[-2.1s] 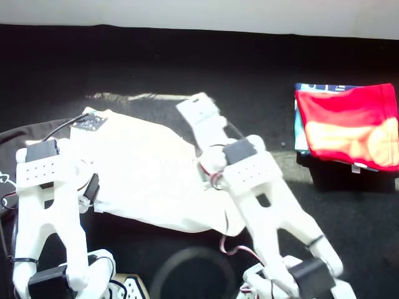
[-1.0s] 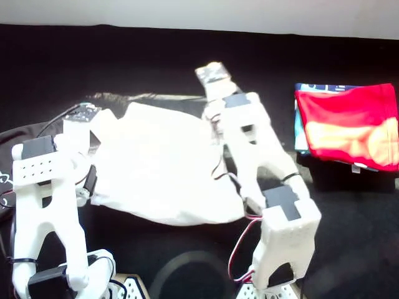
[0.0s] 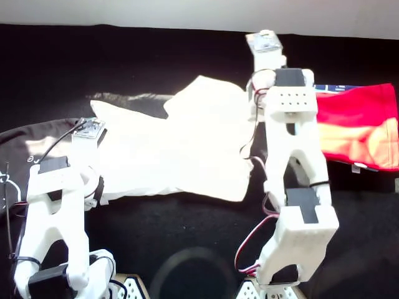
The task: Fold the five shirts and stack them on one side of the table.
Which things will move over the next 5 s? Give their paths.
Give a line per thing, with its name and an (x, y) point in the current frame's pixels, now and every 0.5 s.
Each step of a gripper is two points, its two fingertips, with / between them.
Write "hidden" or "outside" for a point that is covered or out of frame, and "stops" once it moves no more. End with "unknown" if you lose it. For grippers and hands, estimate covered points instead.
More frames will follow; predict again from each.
left gripper: (100, 179)/(91, 176) (100, 178)/(91, 175) (100, 178)/(91, 175) (100, 178)/(91, 175) (100, 178)/(91, 175) (100, 178)/(91, 175) (100, 178)/(91, 175) (100, 178)/(91, 175) (100, 178)/(91, 175) (100, 178)/(91, 175) (106, 187)/(95, 182)
right gripper: (256, 110)/(272, 108) (207, 140)/(223, 132) (177, 181)/(191, 171) (186, 175)/(200, 166) (196, 169)/(208, 160) (199, 184)/(213, 175) (195, 190)/(209, 179) (180, 196)/(190, 188) (178, 189)/(183, 186) (213, 158)/(219, 154) (237, 150)/(243, 147)

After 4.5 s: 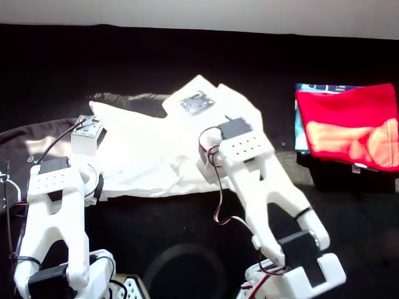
white printed T-shirt: (181, 144) (180, 145) (179, 147) (179, 147) (181, 146) (182, 145) (184, 134) (190, 111) (195, 128) (216, 164) (216, 181)
left gripper: (100, 178)/(91, 175) (106, 187)/(95, 182) (112, 196)/(99, 189) (117, 201)/(106, 194) (122, 205)/(113, 199) (126, 208)/(121, 204) (126, 176)/(121, 173) (85, 123)/(79, 120) (52, 127)/(45, 126) (34, 132)/(25, 129) (28, 139)/(19, 136)
right gripper: (213, 158)/(219, 154) (237, 150)/(243, 147) (262, 142)/(268, 140) (271, 139)/(277, 137) (270, 140)/(276, 138) (269, 141)/(275, 139) (270, 130)/(276, 128) (292, 82)/(300, 80) (331, 60)/(342, 55) (368, 112)/(381, 108) (378, 118)/(393, 113)

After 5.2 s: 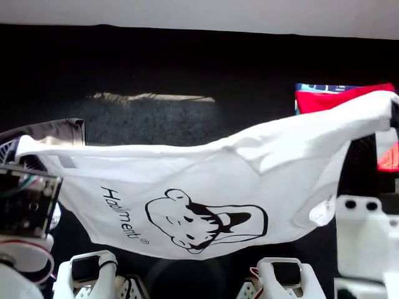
white printed T-shirt: (211, 182) (196, 158) (185, 140) (188, 150) (190, 161) (191, 167) (192, 173) (193, 177) stops
left gripper: (30, 143)/(21, 140) (59, 106)/(51, 103) (86, 77)/(79, 74) (96, 95)/(90, 92) (97, 123)/(92, 120) (99, 147)/(93, 143) (103, 184)/(98, 181) (106, 206)/(101, 203) (107, 211)/(101, 207) (106, 209)/(100, 206) (106, 211)/(97, 206)
right gripper: (374, 109)/(391, 102) (319, 73)/(331, 69) (273, 51)/(280, 49) (264, 86)/(271, 84) (261, 110)/(267, 108) (263, 131)/(269, 129) (269, 173)/(275, 171) (273, 201)/(280, 200) (272, 213)/(278, 211) (272, 211)/(278, 210) (268, 218)/(278, 215)

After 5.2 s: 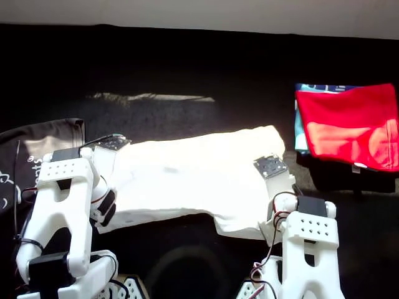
left gripper: (107, 213)/(95, 207) (103, 186)/(88, 179) (120, 168)/(102, 159) (109, 179)/(91, 169) (104, 157)/(93, 151) (106, 153)/(92, 146) (112, 193)/(97, 186) (109, 204)/(96, 198) (105, 206)/(95, 202) stops
right gripper: (266, 224)/(278, 221) (273, 197)/(289, 193) (259, 163)/(278, 159) (251, 153)/(269, 148) (262, 139)/(275, 135) (261, 125)/(278, 121) (260, 132)/(278, 128) (255, 147)/(273, 143) (242, 175)/(259, 168) (233, 216)/(248, 206) (233, 225)/(244, 216)

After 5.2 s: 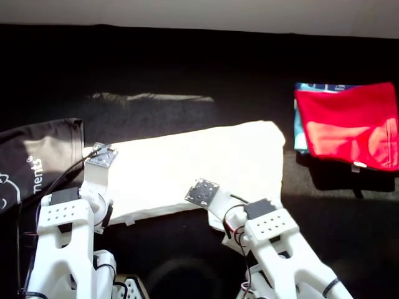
white printed T-shirt: (191, 176) (191, 176) (185, 170) (183, 169) stops
left gripper: (107, 207)/(97, 204) (106, 207)/(96, 204) (105, 207)/(95, 204) (105, 207)/(95, 204) (105, 207)/(95, 204) (105, 207)/(95, 204) (105, 207)/(95, 204) (105, 207)/(95, 204) (105, 207)/(95, 204) (106, 197)/(87, 196) (107, 187)/(78, 187)
right gripper: (233, 229)/(242, 220) (239, 219)/(244, 214) (242, 174)/(247, 170) (238, 153)/(244, 149) (256, 129)/(269, 126) (239, 136)/(252, 131) (210, 171)/(218, 166) (208, 164)/(214, 159) (208, 160)/(214, 156) (249, 167)/(256, 164) (271, 185)/(278, 183)

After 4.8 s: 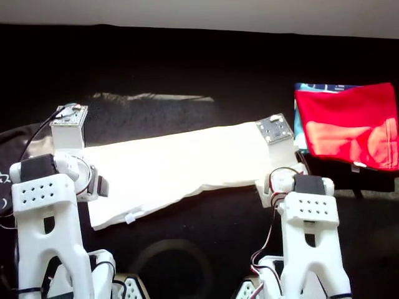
white printed T-shirt: (183, 169) (181, 169) (179, 169) (168, 171) (171, 170) (193, 166) (212, 163) (216, 162) stops
left gripper: (107, 186)/(77, 186) (106, 187)/(78, 188) (106, 188)/(78, 191) (92, 192)/(77, 194) (105, 179)/(99, 178) (157, 161)/(152, 158) (217, 155)/(213, 151) (241, 149)/(236, 145) (250, 149)/(243, 143) (229, 149)/(219, 142) (208, 148)/(195, 141)
right gripper: (270, 184)/(277, 182) (272, 187)/(279, 186) (274, 191)/(281, 189) (282, 201)/(289, 200) (293, 209)/(300, 209) (300, 211)/(307, 211) stops

